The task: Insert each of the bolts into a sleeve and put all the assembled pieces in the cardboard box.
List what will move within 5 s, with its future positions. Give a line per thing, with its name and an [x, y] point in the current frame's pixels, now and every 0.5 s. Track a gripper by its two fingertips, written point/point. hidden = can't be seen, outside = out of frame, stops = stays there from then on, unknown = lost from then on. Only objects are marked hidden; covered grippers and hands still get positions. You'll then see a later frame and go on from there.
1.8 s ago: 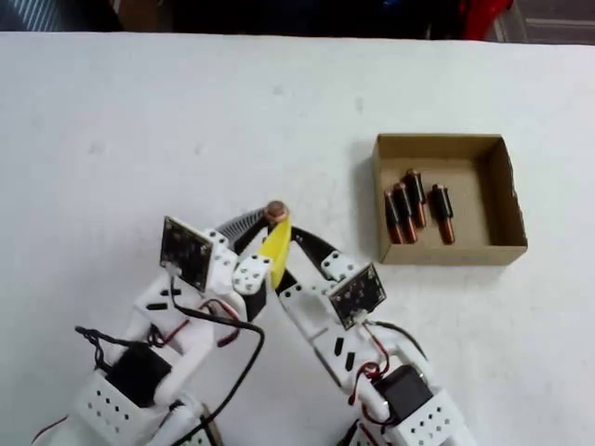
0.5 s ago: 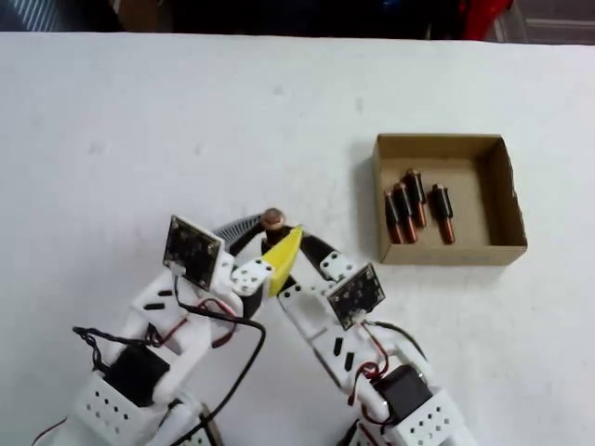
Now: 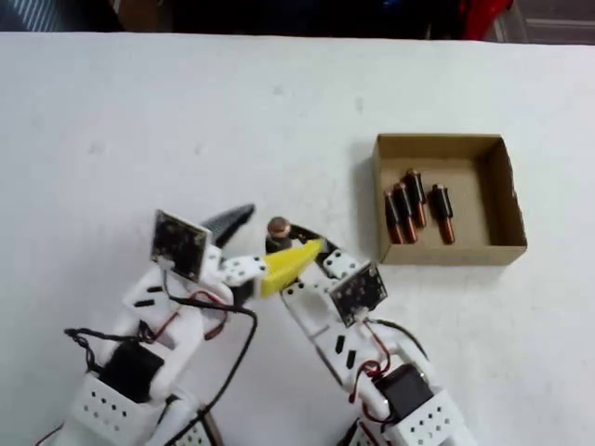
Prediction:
copper bolt: [280, 239] [286, 236] [295, 234] [297, 233] [309, 228] [338, 220] [369, 212] [422, 197] [458, 169] hidden hidden
black sleeve: [280, 241] [286, 238] [295, 236] [297, 235] [309, 230] [338, 222] [369, 214] [423, 197] [458, 170] hidden hidden
left gripper: [254, 205]/[323, 242] [169, 172]/[254, 191] [90, 182]/[149, 181] [71, 239]/[85, 239] [94, 261]/[100, 262] [117, 274]/[123, 274] [138, 286]/[144, 286] [150, 296]/[157, 296] [154, 299]/[160, 299] stops
right gripper: [267, 236]/[288, 225] [272, 233]/[294, 222] [280, 229]/[303, 219] [282, 229]/[305, 218] [295, 224]/[318, 215] [323, 215]/[347, 207] [354, 205]/[379, 199] [408, 185]/[434, 179] [446, 165]/[469, 163] [454, 175]/[475, 176] [454, 188]/[474, 191]

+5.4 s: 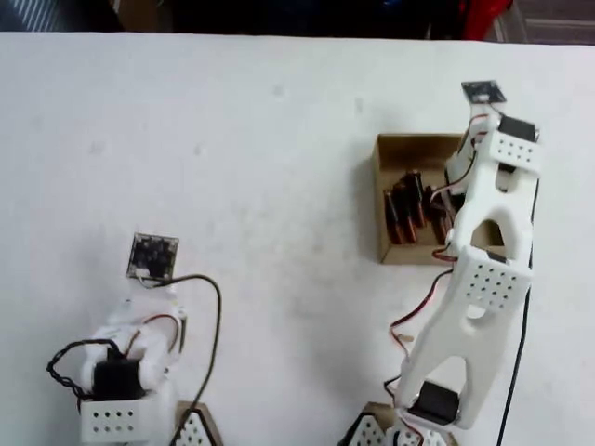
right gripper: [451, 192]/[472, 196] [467, 151]/[489, 155] [469, 93]/[496, 97] [442, 61]/[476, 56] [429, 142]/[459, 136] [415, 215]/[442, 208] [394, 243]/[416, 236] [374, 255]/[391, 249] [375, 266]/[387, 262] [386, 282]/[396, 279] [390, 298]/[399, 296]

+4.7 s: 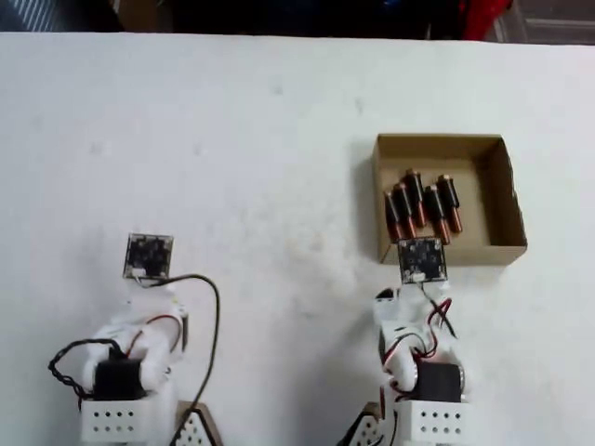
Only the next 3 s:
right gripper: [390, 288]/[400, 286] [390, 304]/[398, 303] stops

